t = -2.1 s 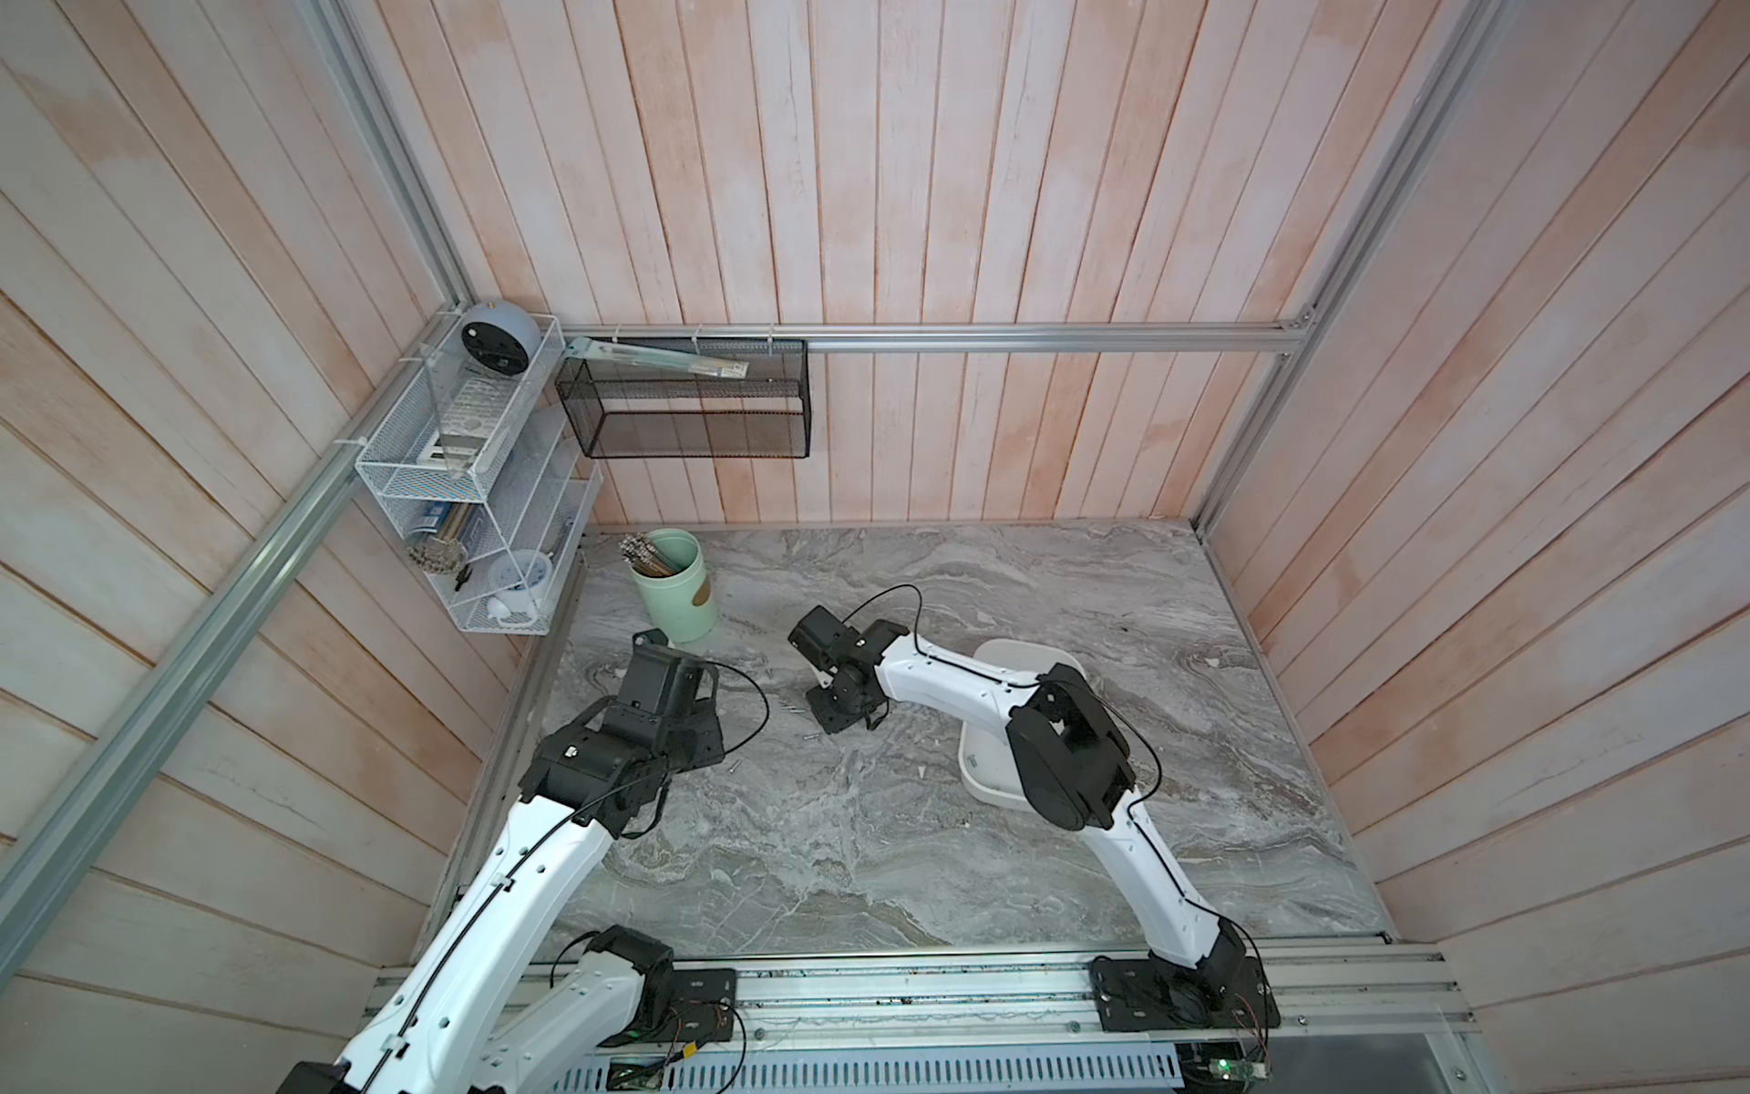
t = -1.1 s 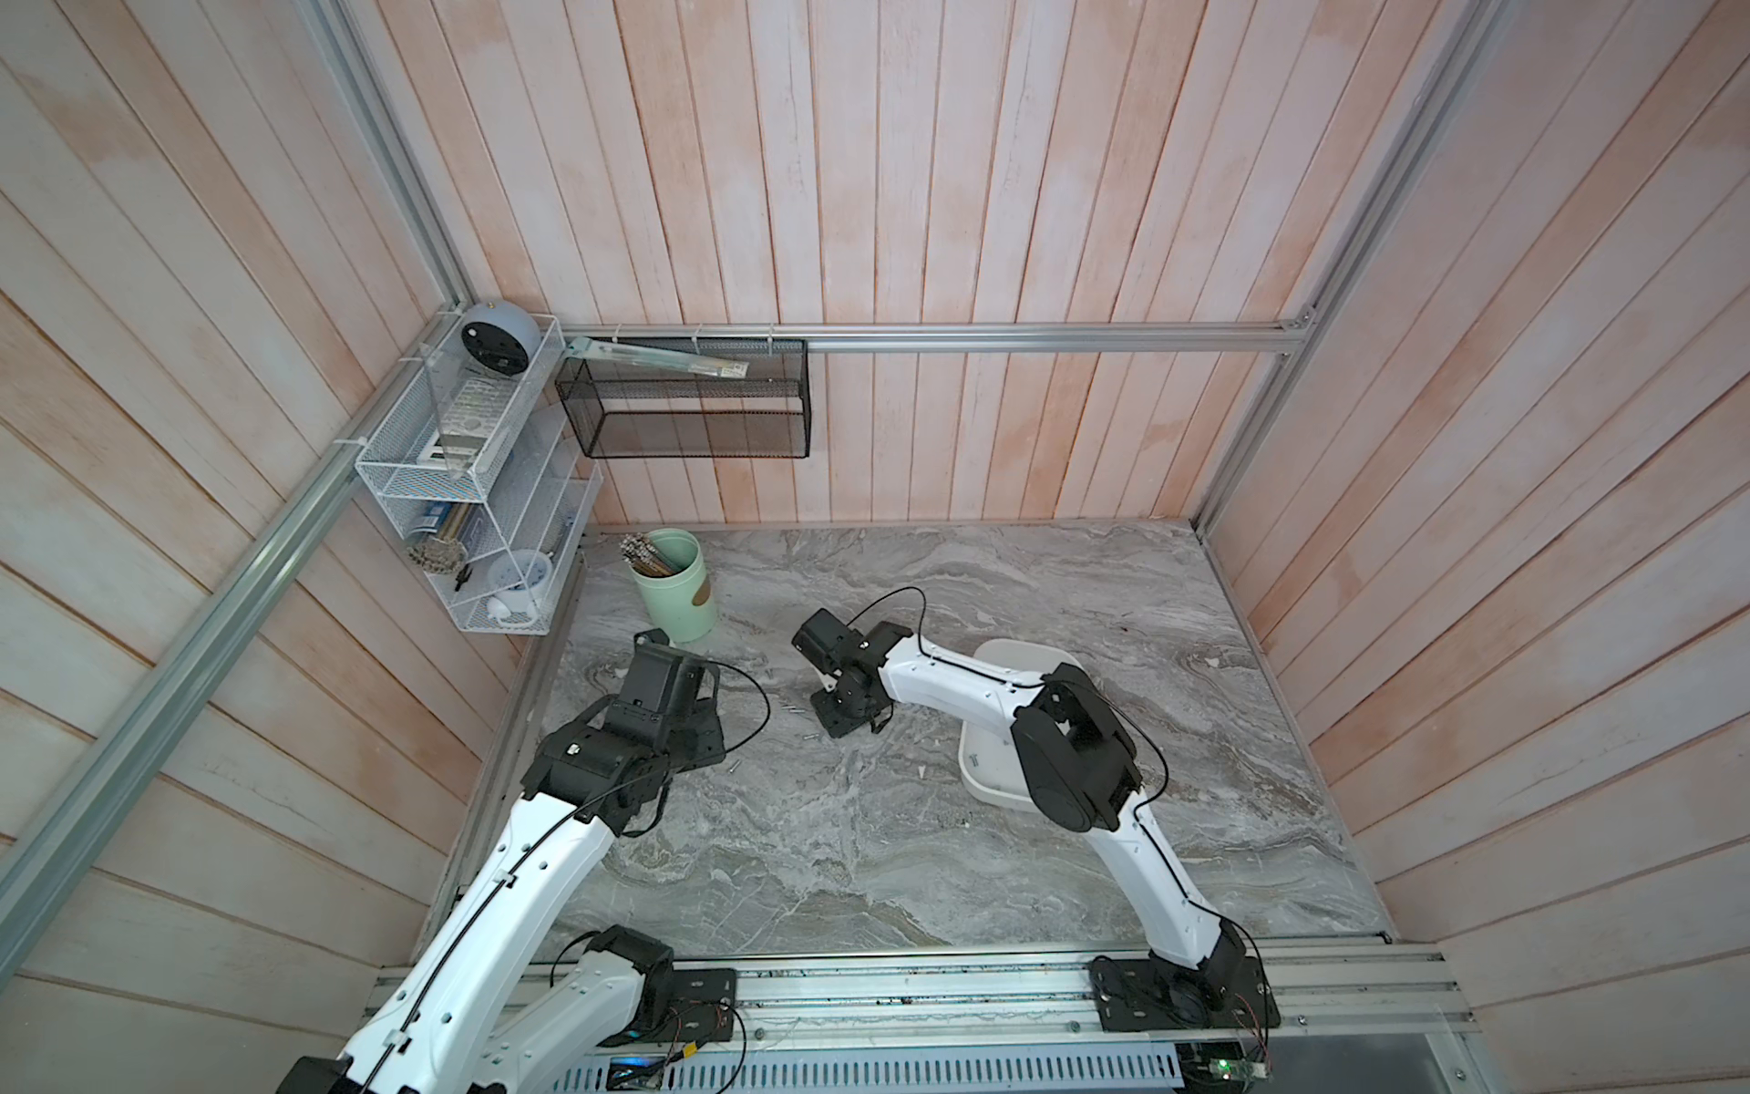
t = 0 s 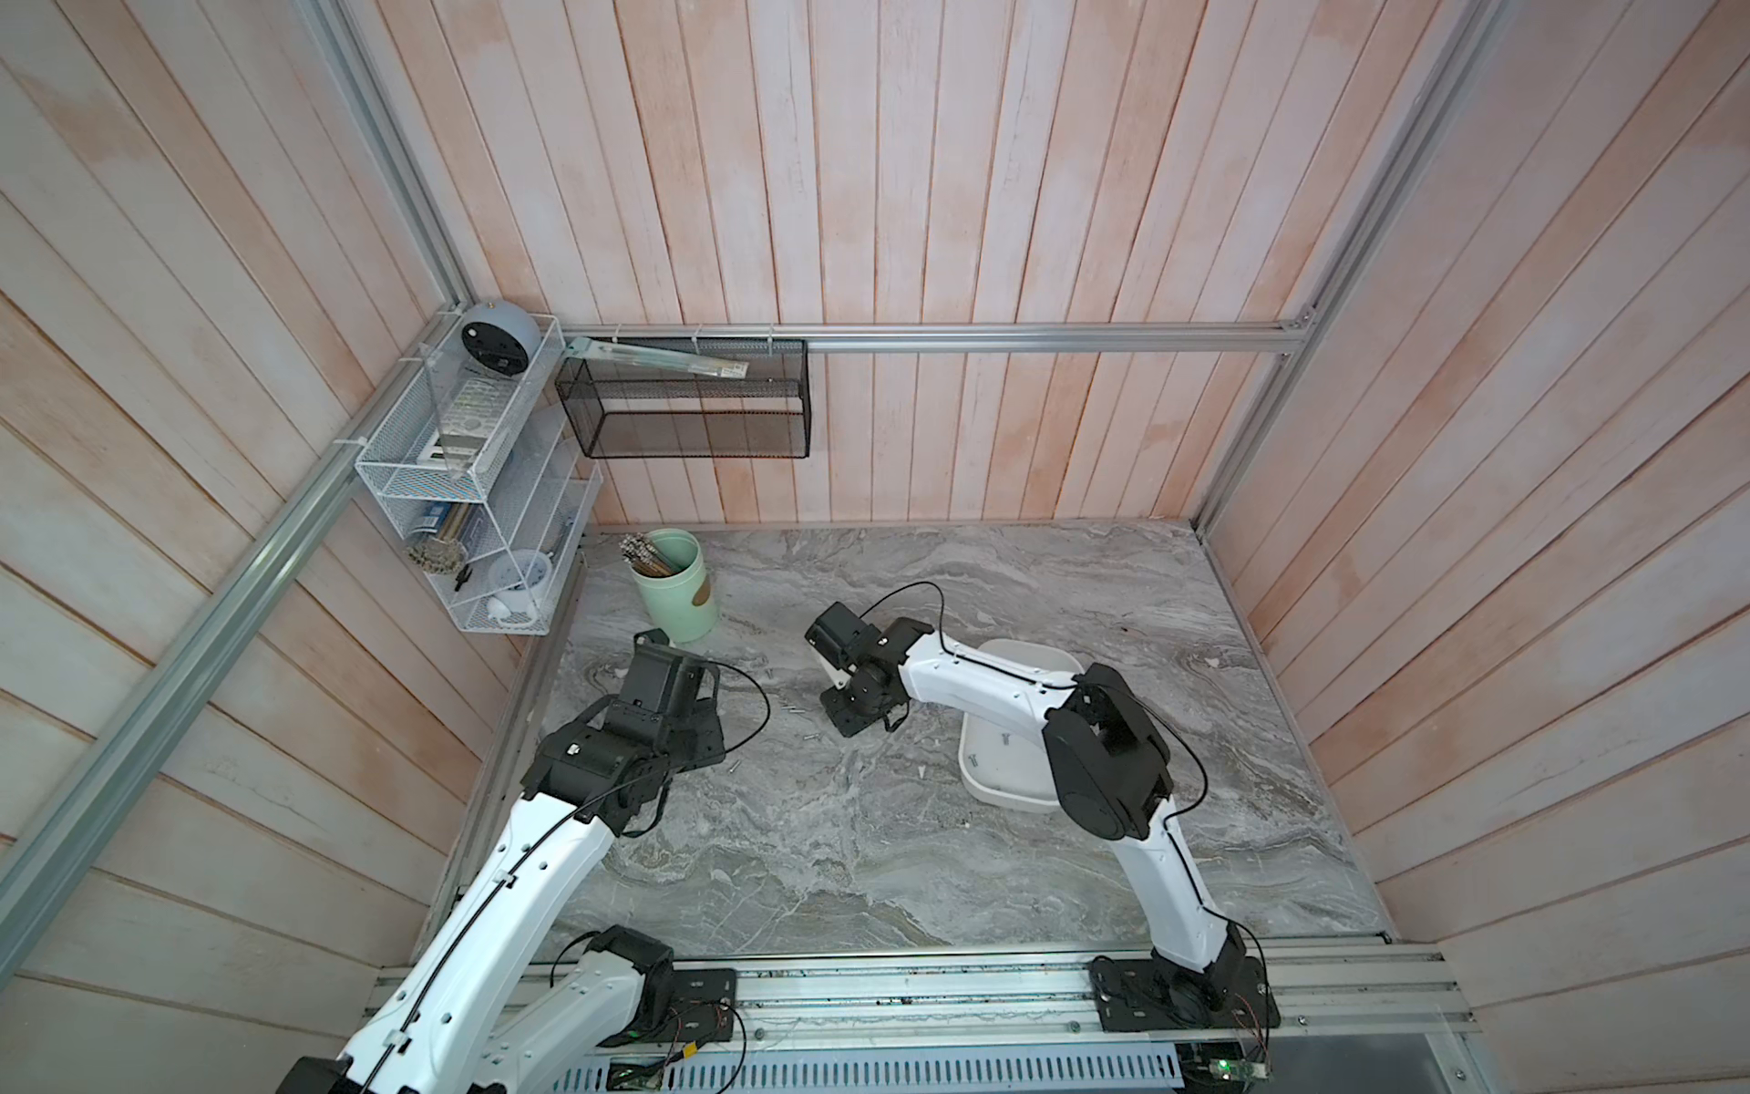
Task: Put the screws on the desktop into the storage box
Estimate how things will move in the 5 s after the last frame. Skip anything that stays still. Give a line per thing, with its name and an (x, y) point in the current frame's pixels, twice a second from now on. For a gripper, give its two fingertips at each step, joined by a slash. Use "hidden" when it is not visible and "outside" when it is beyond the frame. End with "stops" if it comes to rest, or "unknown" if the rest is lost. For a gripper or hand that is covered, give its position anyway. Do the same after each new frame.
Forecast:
small metal screw: (845, 730) (891, 711) (1025, 703) (1012, 701) (998, 693) stops
left gripper: (695, 749)/(716, 752) (695, 749)/(716, 752) (697, 749)/(719, 752) (699, 749)/(721, 752) (725, 749)/(745, 757) (735, 756)/(752, 767) (730, 768)/(743, 779) (725, 776)/(736, 787) (730, 783)/(739, 792) stops
right gripper: (842, 733)/(848, 728) (889, 714)/(894, 708) (1025, 706)/(1025, 700) stops

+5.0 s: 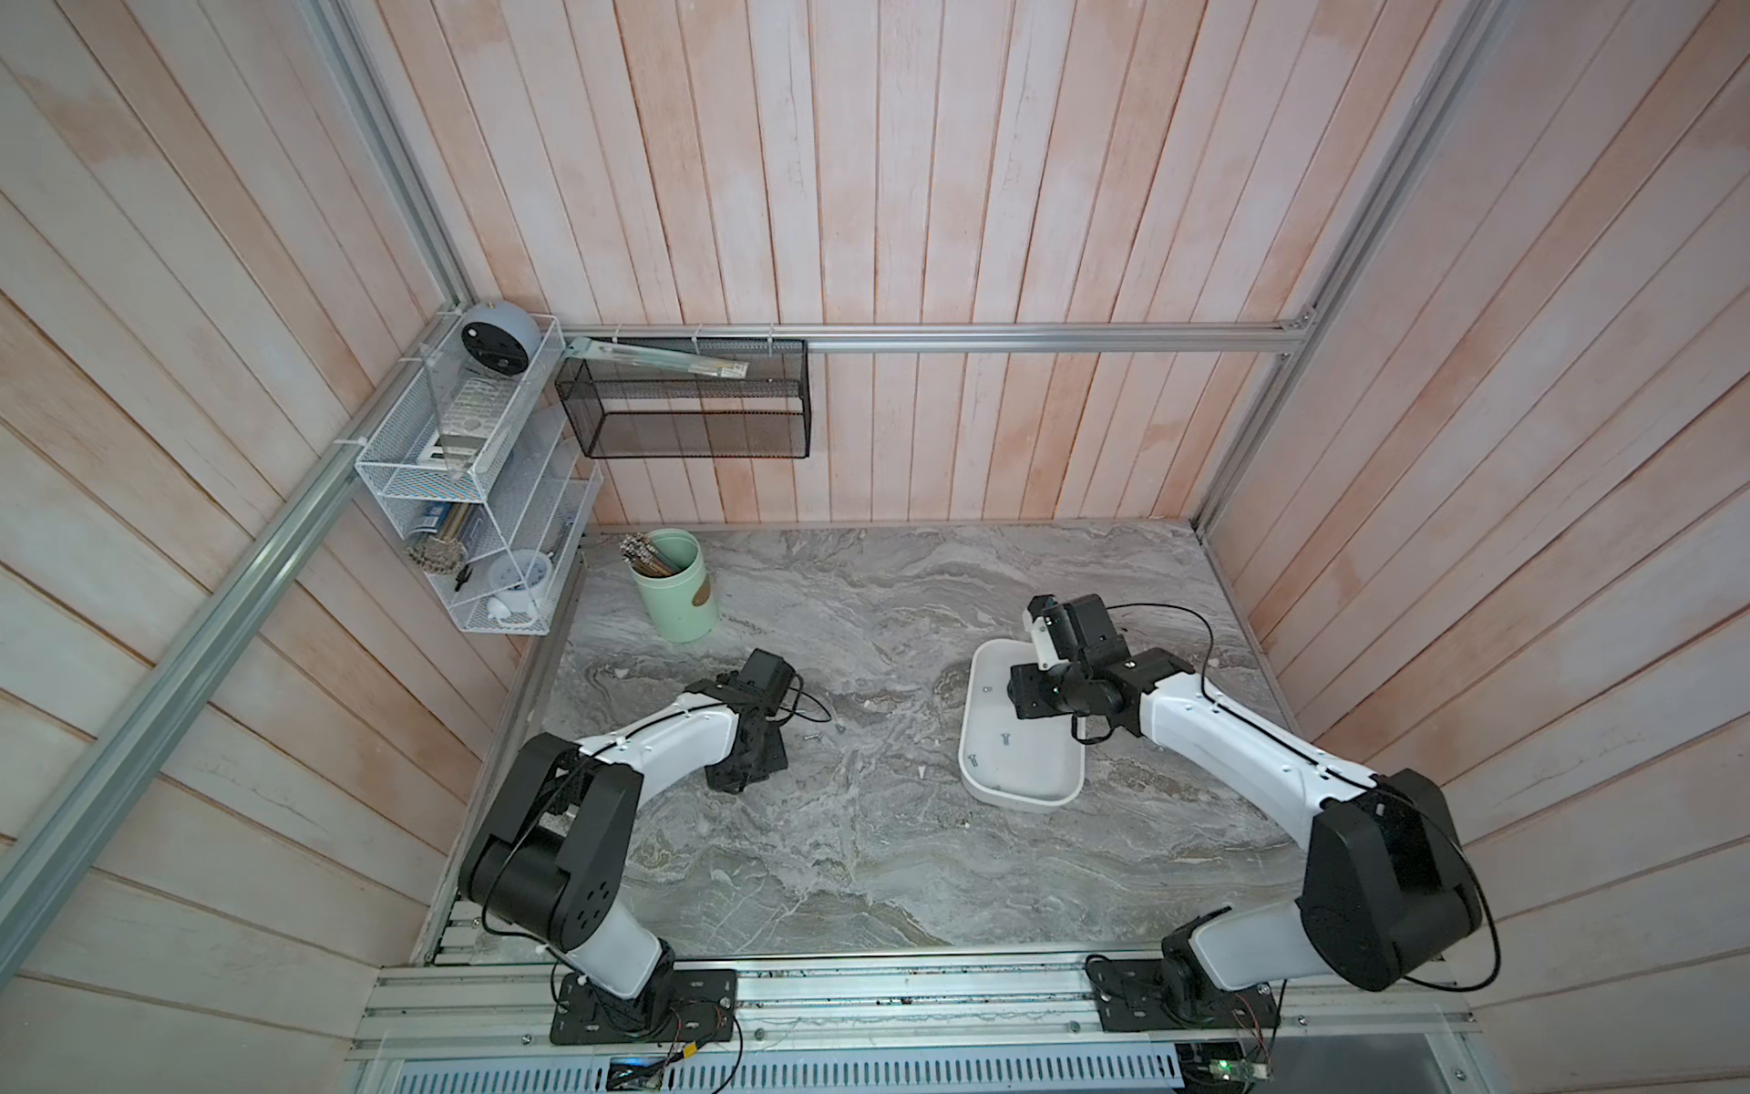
left gripper: (736, 788)/(741, 790) (763, 763)/(768, 766) (900, 725)/(902, 730) (1017, 738)/(1020, 747) (930, 718)/(938, 728) (842, 697)/(856, 708) (714, 763)/(733, 771) (700, 777)/(722, 785) stops
right gripper: (1017, 717)/(1014, 700) (1023, 714)/(1020, 697) (1072, 697)/(1072, 681) (1086, 692)/(1088, 676) (1064, 692)/(1065, 676) (1042, 692)/(1042, 676) (905, 706)/(908, 689) (853, 736)/(861, 725) (839, 744)/(850, 733) stops

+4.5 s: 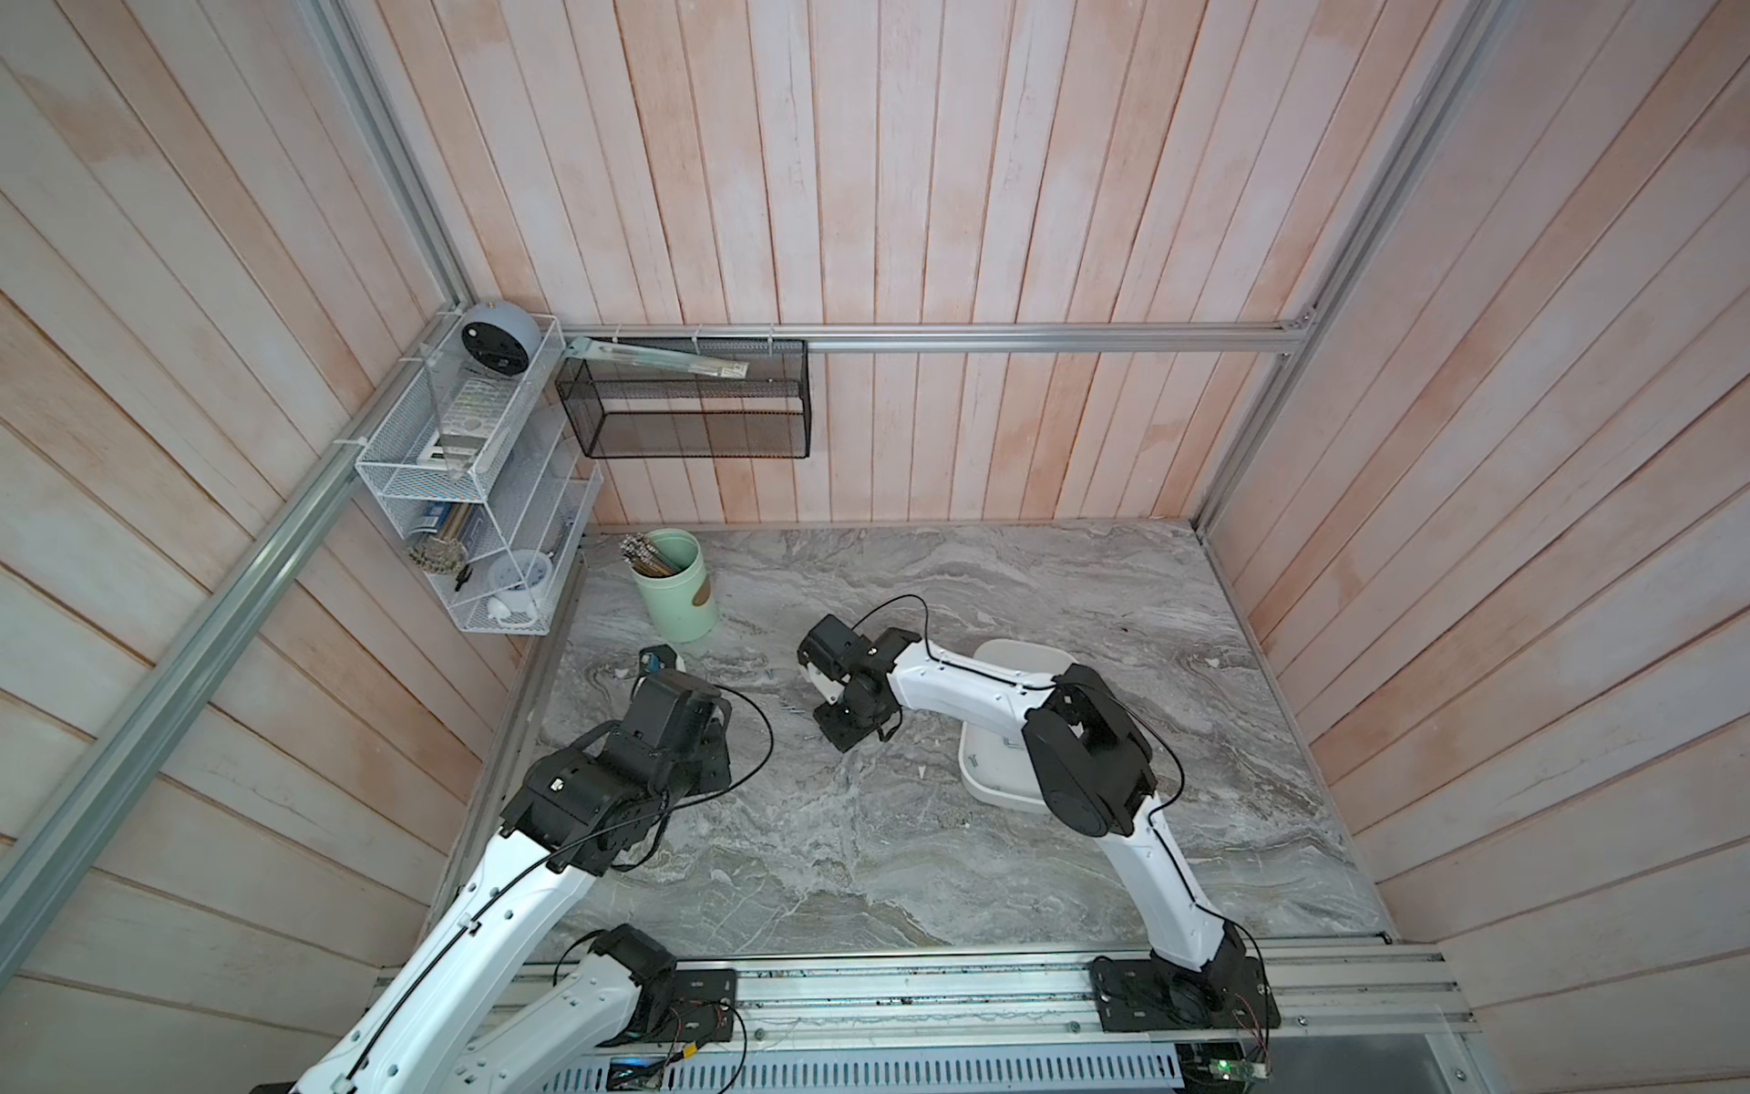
small metal screw: (839, 749) (839, 749) (839, 749) (839, 749) (848, 736) (941, 703) (1015, 713) (999, 712) (988, 714) stops
left gripper: (700, 777)/(722, 785) (700, 777)/(722, 785) (700, 777)/(722, 785) (700, 777)/(722, 785) (700, 777)/(722, 785) (700, 777)/(722, 785) (701, 776)/(723, 784) (710, 769)/(731, 778) (726, 757)/(747, 767) (749, 741)/(768, 752) (786, 723)/(803, 734)
right gripper: (834, 749)/(845, 741) (835, 750)/(844, 743) (836, 751)/(843, 745) (837, 752)/(842, 747) (845, 738)/(850, 733) (938, 706)/(943, 700) (1015, 715)/(1015, 707) stops

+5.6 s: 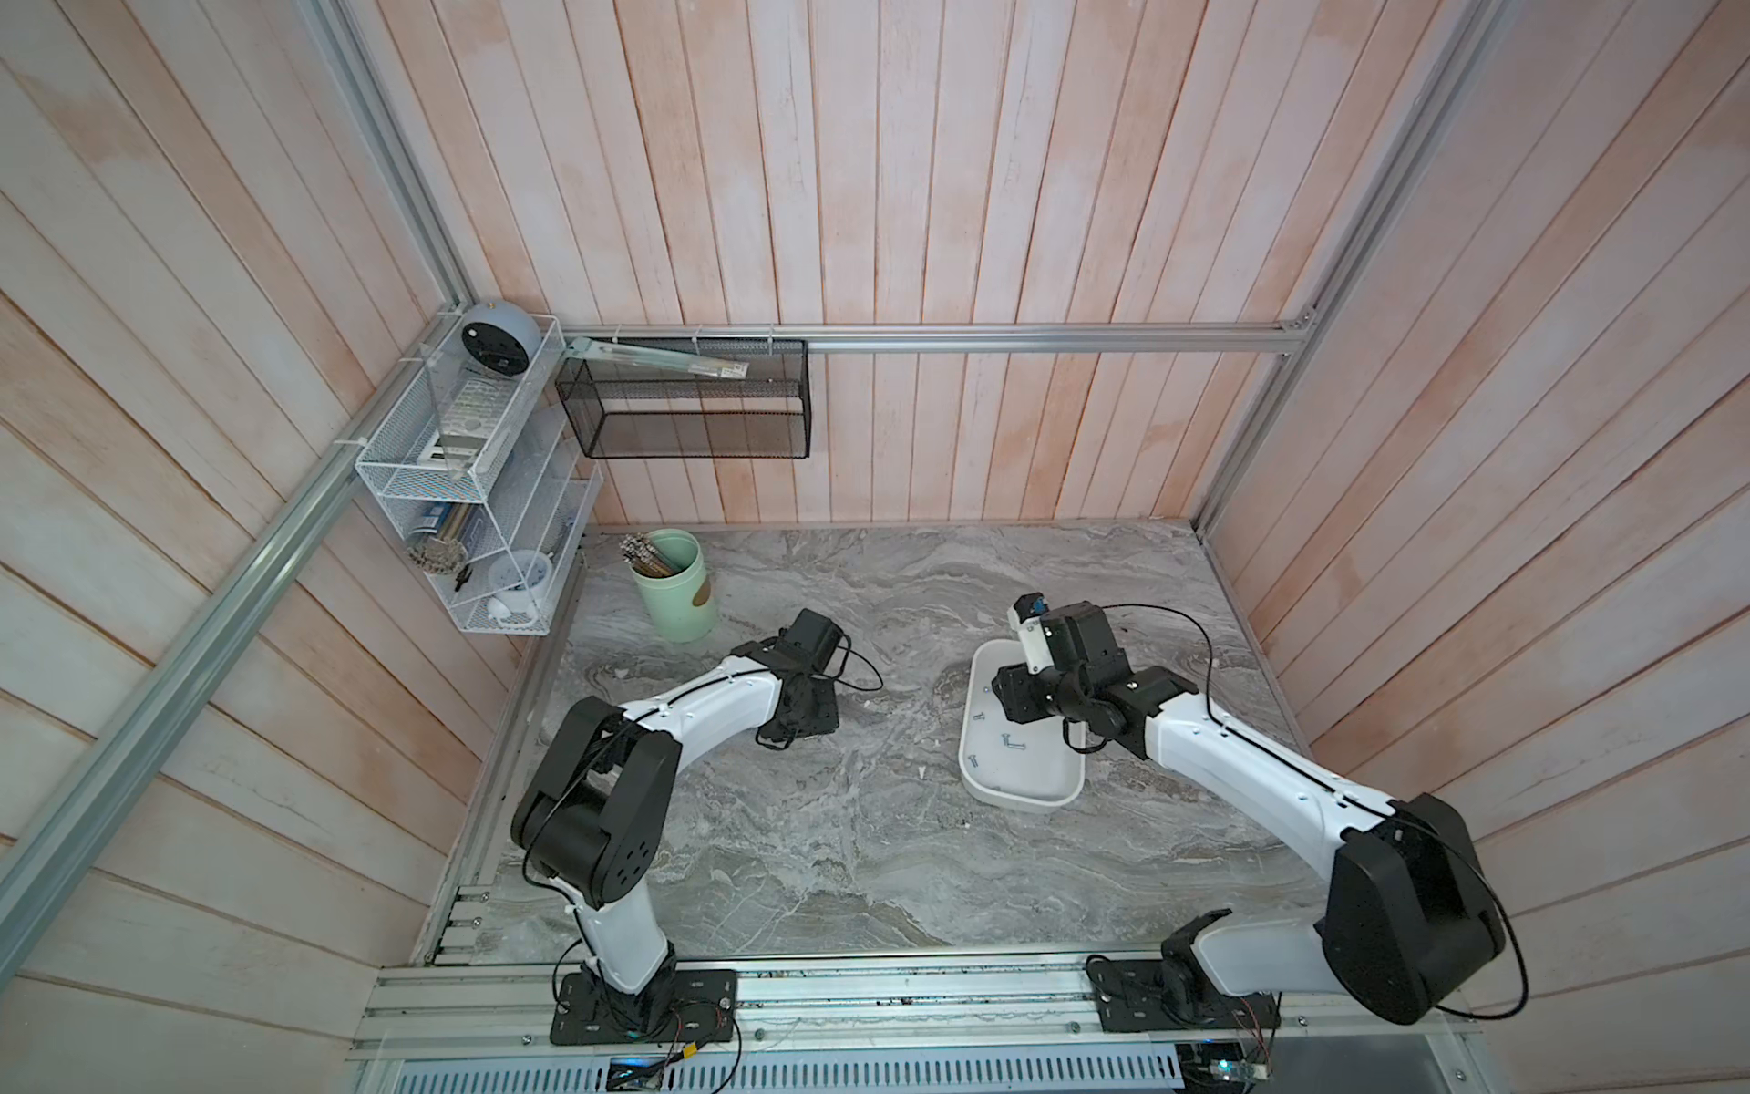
left gripper: (815, 722)/(826, 736) (831, 730)/(839, 744) stops

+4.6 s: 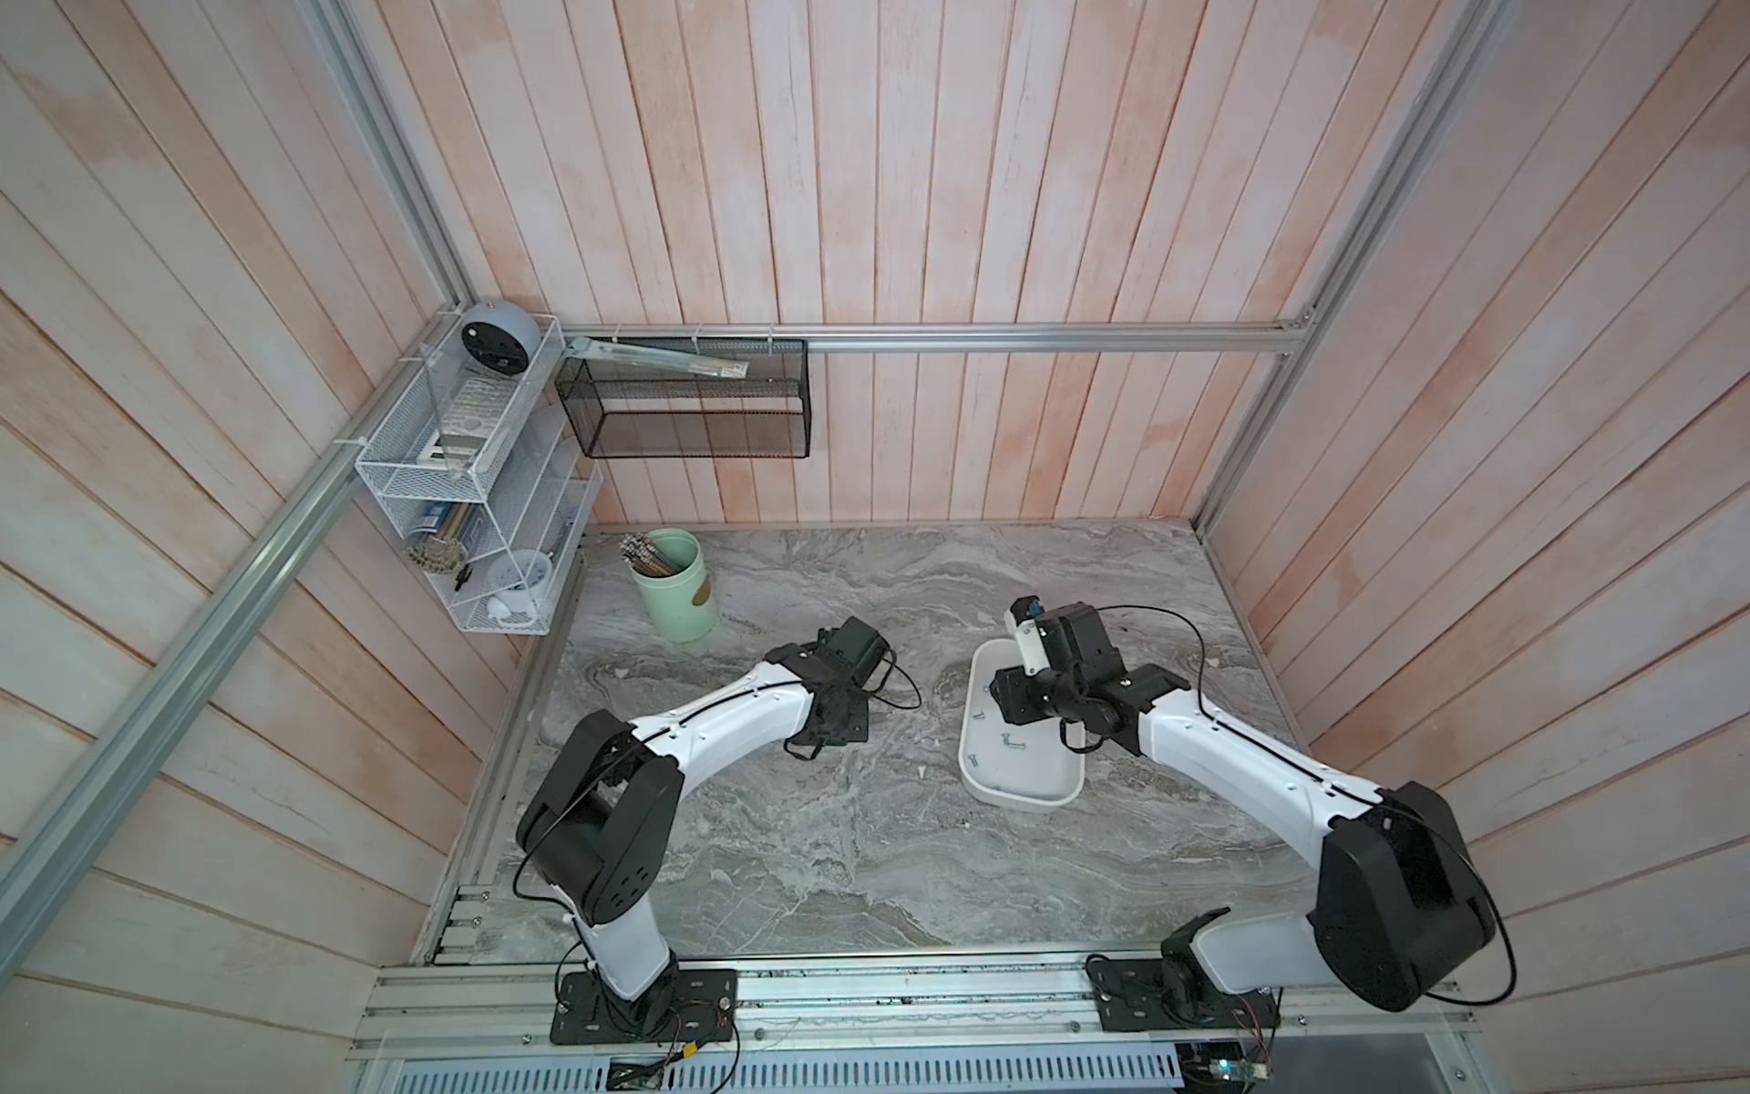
left gripper: (848, 736)/(853, 744) (839, 739)/(845, 748) (829, 743)/(837, 753) (820, 747)/(828, 758) (820, 749)/(828, 759) (820, 754)/(826, 762) (820, 757)/(824, 763) (820, 758)/(823, 763) (832, 749)/(835, 755) (912, 744)/(914, 749) (987, 756)/(988, 763)
right gripper: (1006, 725)/(1003, 708) (1018, 720)/(1015, 704) (1030, 716)/(1027, 699) (1042, 711)/(1039, 695) (1040, 711)/(1037, 695) (1037, 711)/(1034, 695) (1036, 711)/(1034, 695) (1036, 711)/(1034, 695) (1036, 711)/(1034, 695) (1043, 706)/(1042, 690) (1060, 702)/(1061, 685)

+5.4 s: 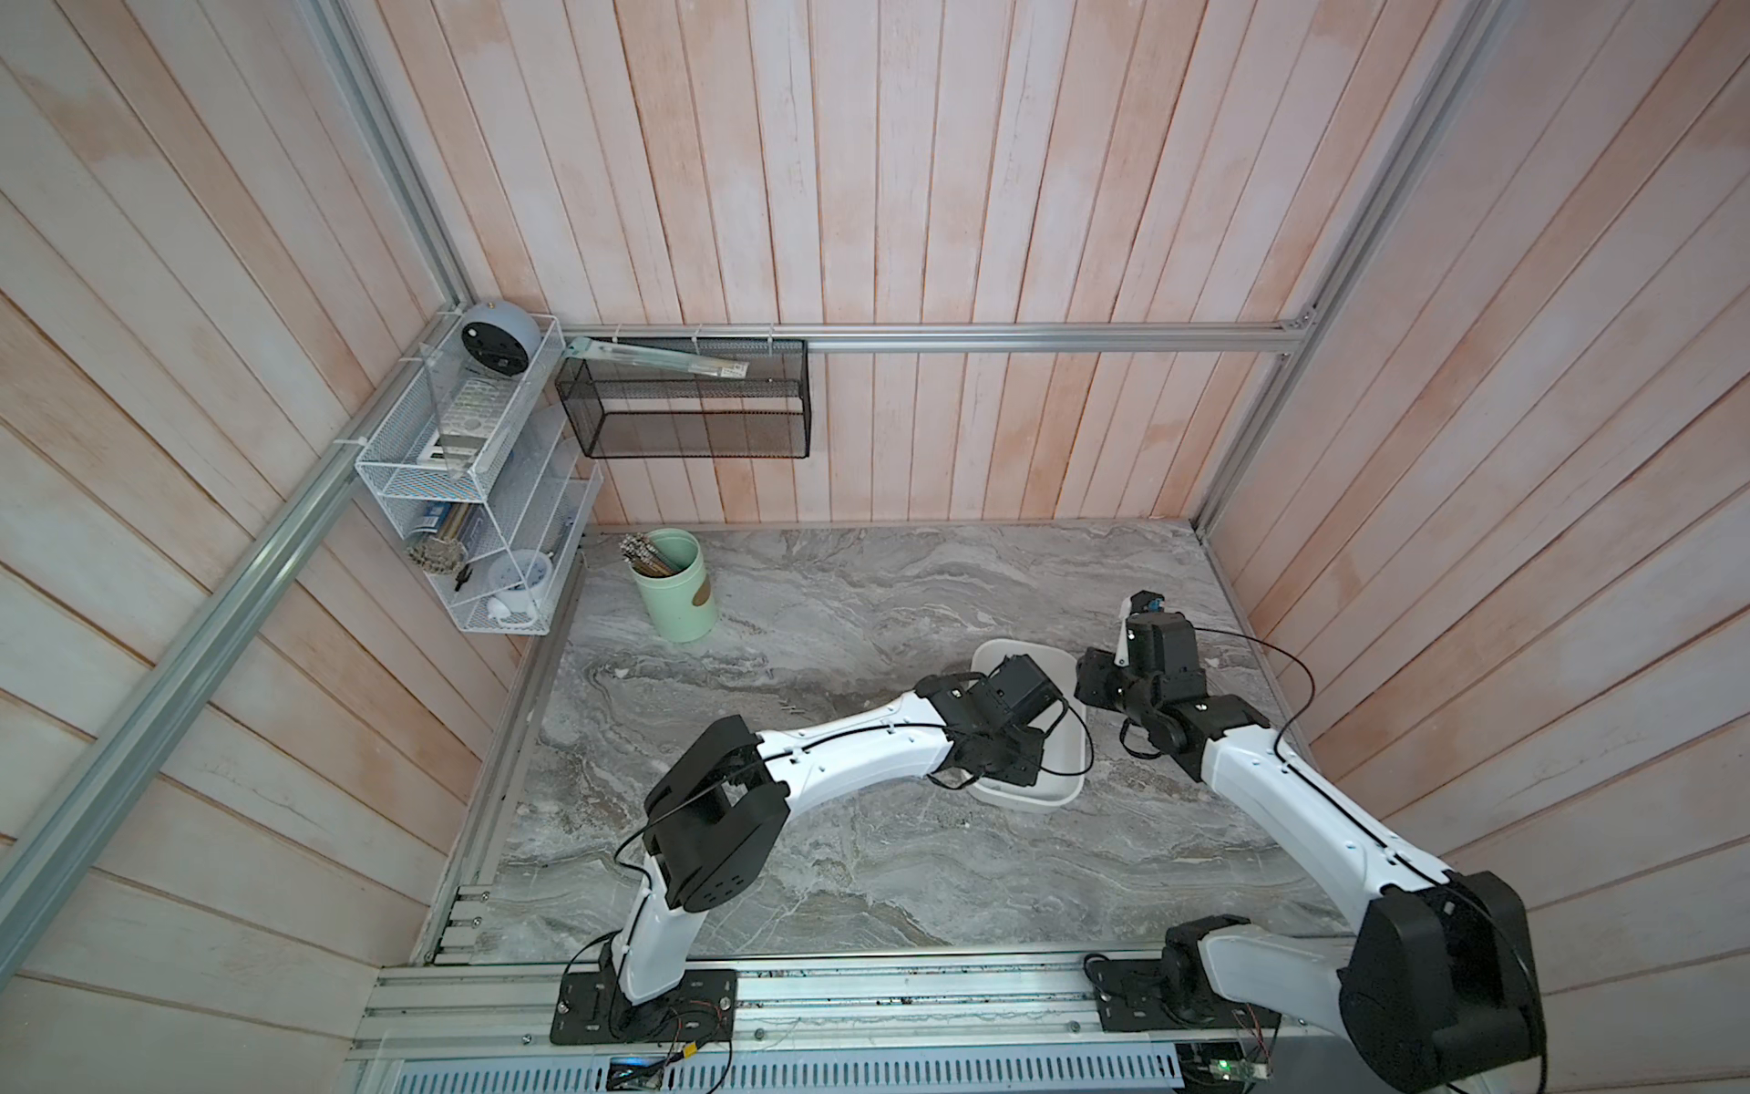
left gripper: (1023, 771)/(1023, 782) (943, 736)/(949, 747) (733, 722)/(752, 730) (711, 749)/(731, 757) stops
right gripper: (1077, 700)/(1080, 684) (1050, 706)/(1047, 689) (889, 711)/(880, 697) (838, 730)/(834, 717) (832, 751)/(832, 737) (822, 747)/(822, 734) (817, 747)/(817, 736) (815, 747)/(815, 739) (822, 730)/(822, 725) (864, 701)/(864, 695) (984, 662)/(984, 656)

